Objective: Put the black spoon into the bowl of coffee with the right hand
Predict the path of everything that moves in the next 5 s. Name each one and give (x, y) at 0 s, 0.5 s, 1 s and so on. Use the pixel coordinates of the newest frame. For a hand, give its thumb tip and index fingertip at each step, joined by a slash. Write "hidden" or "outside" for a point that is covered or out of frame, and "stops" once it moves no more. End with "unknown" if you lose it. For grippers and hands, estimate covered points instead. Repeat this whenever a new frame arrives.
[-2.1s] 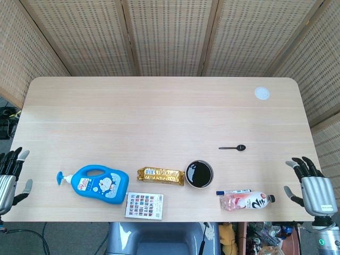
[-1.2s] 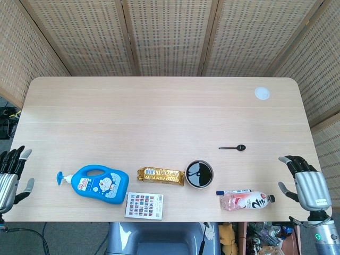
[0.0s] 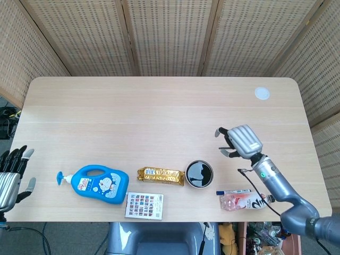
right hand: (221, 150)/(216, 136) (216, 148)/(214, 140) (217, 149)/(215, 142) (220, 147)/(220, 142) (225, 149)/(222, 144) (227, 150)/(224, 146) (226, 149)/(224, 146) (226, 149)/(224, 147) (226, 149)/(225, 147) (226, 150)/(225, 147) (224, 149)/(223, 146)

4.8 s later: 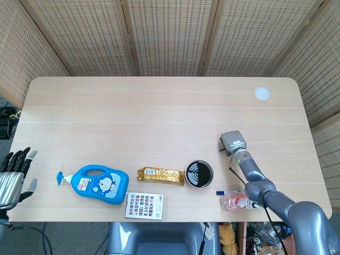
black spoon: (232, 147) (227, 145) (211, 153) (195, 165) (190, 169) (193, 171) (195, 173) (197, 176) (199, 174) (200, 174) (196, 175)
right hand: (226, 150)/(225, 147) (220, 147)/(219, 144) (206, 155)/(205, 151) (188, 164)/(188, 161) (183, 168)/(183, 164) (187, 169)/(187, 166) (190, 172)/(190, 169) (190, 176)/(190, 173) (193, 173)/(193, 170) (195, 174)/(195, 170) (189, 176)/(189, 173)

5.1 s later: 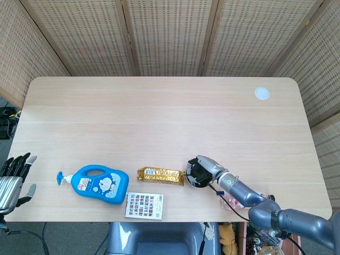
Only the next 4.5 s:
right hand: (188, 177)/(188, 174) (193, 175)/(193, 172) (188, 179)/(189, 176) (190, 174)/(190, 171) (191, 178)/(191, 175) (188, 180)/(187, 177) (192, 174)/(192, 171) (192, 176)/(192, 172) (193, 175)/(191, 164) (208, 165)/(207, 152)

